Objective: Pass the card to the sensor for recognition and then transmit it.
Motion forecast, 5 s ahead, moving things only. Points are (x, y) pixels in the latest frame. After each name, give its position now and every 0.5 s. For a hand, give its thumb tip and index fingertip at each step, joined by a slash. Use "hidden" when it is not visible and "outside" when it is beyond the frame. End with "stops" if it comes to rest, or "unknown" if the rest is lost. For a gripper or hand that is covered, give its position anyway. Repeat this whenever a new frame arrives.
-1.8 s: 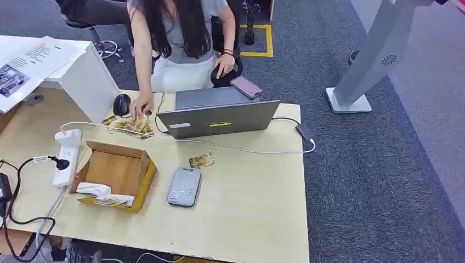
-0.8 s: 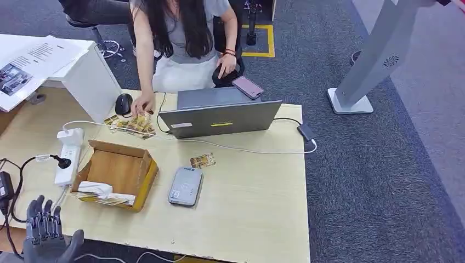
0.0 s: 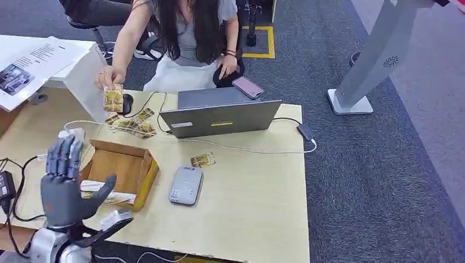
yellow printed card: (113, 98) hidden hidden hidden hidden hidden (102, 102) hidden (133, 127) (128, 124) (127, 118)
robot hand: (113, 176)/(79, 141) (134, 158)/(111, 122) (154, 141)/(143, 103) (164, 131)/(160, 92) (160, 130)/(156, 92) (158, 129)/(153, 91) (157, 129)/(151, 91) (146, 133)/(138, 92) (137, 138)/(129, 94) (136, 131)/(131, 102) (133, 124)/(129, 113)
human hand on the left: (116, 84)/(110, 88) (125, 89)/(118, 92) (135, 93)/(127, 97) (137, 95)/(129, 98) (130, 93)/(122, 94) (124, 93)/(117, 96) (119, 93)/(111, 95) (133, 105)/(131, 108) (133, 116)/(137, 120) (130, 114)/(134, 118) (135, 106)/(131, 110)
human hand on the right: (218, 66)/(219, 79) (211, 66)/(209, 76) (205, 66)/(199, 74) (201, 68)/(195, 74) (201, 71)/(198, 80) (203, 73)/(200, 82) stops
background person's hand: outside outside outside (96, 35)/(91, 39) (99, 34)/(95, 39) (98, 34)/(94, 38) (98, 32)/(94, 37) (100, 31)/(95, 36) (100, 28)/(95, 33) (105, 26)/(101, 32) (117, 23)/(113, 28)

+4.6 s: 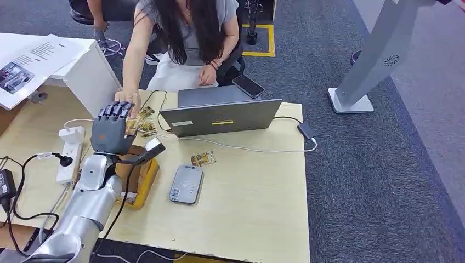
yellow printed card: (128, 124) (126, 117) (128, 117) (140, 117) (159, 123) (177, 142) (184, 168) (185, 179) (186, 177) (186, 177) (171, 127)
robot hand: (136, 129)/(132, 104) (132, 122)/(129, 115) (135, 122)/(131, 115) (146, 121)/(142, 114) (165, 126)/(161, 119) (181, 145)/(179, 138) (186, 172)/(186, 165) (187, 182)/(187, 175) (188, 181)/(189, 174) (188, 181)/(189, 174) (174, 131)/(173, 123)
human hand on the left: (129, 114)/(134, 118) (136, 104)/(131, 108) (147, 87)/(143, 92) (150, 95)/(146, 101) (152, 96)/(147, 102) stops
human hand on the right: (201, 75)/(199, 84) (201, 75)/(199, 84) (209, 69)/(210, 77) (237, 70)/(248, 75) (246, 76)/(255, 83) (249, 77)/(258, 84) (252, 76)/(260, 84) (251, 75)/(259, 82) (248, 71)/(258, 74) (223, 68)/(232, 78) (223, 70)/(232, 78)
background person's hand: (106, 26)/(102, 32) (119, 23)/(116, 28) (130, 32)/(125, 36) (133, 29)/(128, 33) (124, 31)/(120, 38) (135, 28)/(132, 33) (133, 27)/(129, 34) (132, 27)/(129, 33) (135, 26)/(132, 32) (139, 13)/(137, 19) outside

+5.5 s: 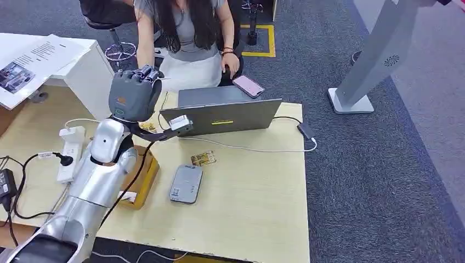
yellow printed card: (156, 77) (136, 54) (123, 52) (129, 66) (149, 106) (151, 113) stops
robot hand: (159, 81)/(156, 73) (138, 58)/(135, 49) (124, 57)/(122, 47) (128, 68)/(125, 50) (147, 94)/(143, 52) (160, 113)/(155, 72) (162, 134)/(159, 96) (157, 160)/(158, 125) (144, 196)/(149, 162) (129, 208)/(135, 171) (124, 205)/(128, 166)
human hand on the left: (155, 93)/(149, 98) (153, 81)/(145, 86) (128, 49)/(128, 59) (131, 60)/(131, 69) (151, 78)/(146, 82) (163, 15)/(167, 11) (181, 46)/(186, 49) (190, 69)/(194, 77) (185, 82)/(184, 88) (182, 90)/(178, 95) (182, 90)/(178, 95)
background person's hand: outside outside outside outside outside (137, 19)/(136, 25) (133, 24)/(131, 30) (129, 28)/(126, 35) (125, 30)/(123, 38) (125, 22)/(123, 30) outside

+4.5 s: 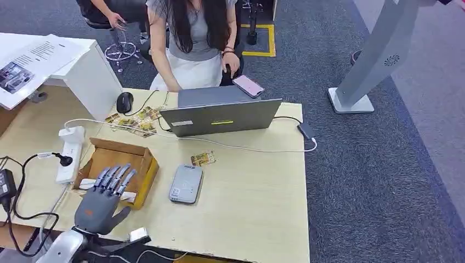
yellow printed card: hidden hidden hidden hidden (110, 198) (110, 198) (110, 198) (110, 198) (112, 201) (112, 201) (114, 183)
robot hand: (129, 208)/(135, 171) (124, 205)/(128, 166) (124, 204)/(126, 166) (123, 206)/(126, 168) (121, 209)/(124, 171) (118, 211)/(121, 173) (115, 214)/(118, 175) (113, 207)/(115, 187) (114, 202)/(113, 194) (113, 201)/(112, 195) (114, 185)/(113, 178)
human hand on the left: (182, 90)/(178, 95) (182, 90)/(178, 95) (182, 90)/(178, 95) (182, 90)/(178, 95) (180, 90)/(175, 95) (174, 89)/(169, 94) (168, 88)/(162, 93) (162, 87)/(157, 92) (163, 88)/(157, 93) (165, 88)/(159, 93) (170, 78)/(171, 85)
human hand on the right: (225, 71)/(232, 78) (225, 71)/(232, 78) (225, 71)/(232, 78) (225, 71)/(232, 78) (223, 72)/(230, 79) (218, 74)/(224, 81) (214, 76)/(219, 83) (208, 77)/(214, 85) (208, 77)/(214, 86) (211, 76)/(217, 85) (215, 75)/(221, 83)

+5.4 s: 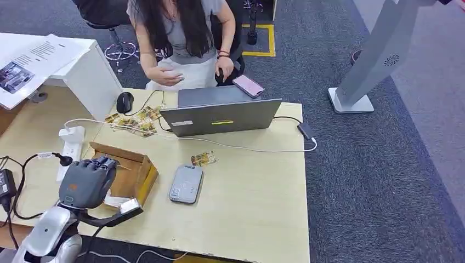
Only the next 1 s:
yellow printed card: (117, 165) (124, 157) (128, 97)
robot hand: (115, 168)/(113, 161) (120, 159)/(116, 152) (123, 99)/(118, 90)
human hand on the left: (174, 68)/(183, 78) (132, 110)/(118, 134) (129, 95)/(138, 110)

